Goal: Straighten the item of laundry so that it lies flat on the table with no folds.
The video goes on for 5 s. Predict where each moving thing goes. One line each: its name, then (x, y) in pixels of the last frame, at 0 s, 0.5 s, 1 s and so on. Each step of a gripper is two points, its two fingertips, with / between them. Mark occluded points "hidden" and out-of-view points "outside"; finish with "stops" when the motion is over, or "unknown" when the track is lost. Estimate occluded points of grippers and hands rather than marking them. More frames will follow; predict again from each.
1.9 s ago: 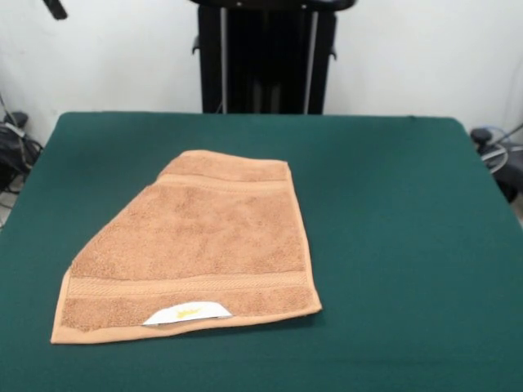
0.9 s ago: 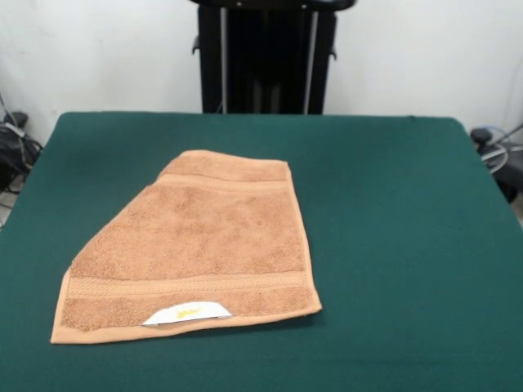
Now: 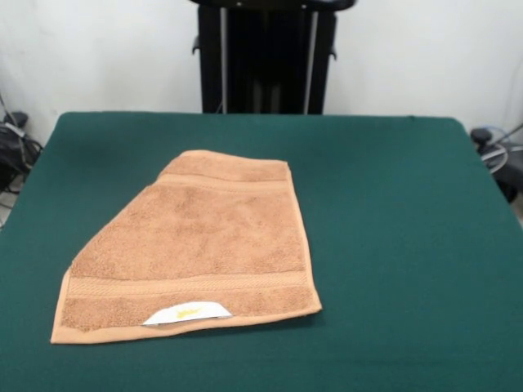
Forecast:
gripper: outside (119, 15)/(119, 15) (121, 31)/(121, 31) (126, 54)/(126, 54) (133, 74)/(133, 74) (127, 97)/(127, 97) (140, 101)/(140, 101) (160, 107)/(160, 107) (158, 136)/(158, 136) (150, 135)/(150, 135) (147, 88)/(147, 88)

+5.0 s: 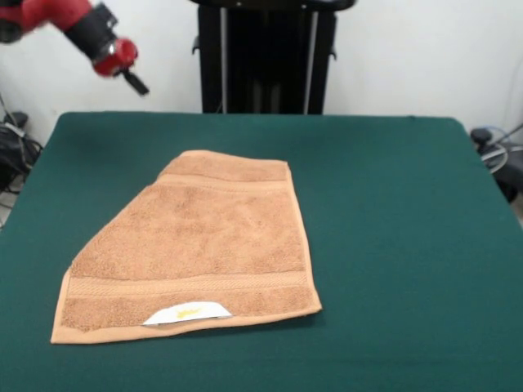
gripper: (147, 92)/(147, 92) (132, 40)/(132, 40) (117, 35)/(117, 35) (111, 35)/(111, 35) (108, 39)/(108, 39) (111, 48)/(111, 48) (114, 53)/(114, 53) (113, 56)/(113, 56) (123, 68)/(123, 68) (147, 74)/(147, 74) (164, 75)/(164, 75)

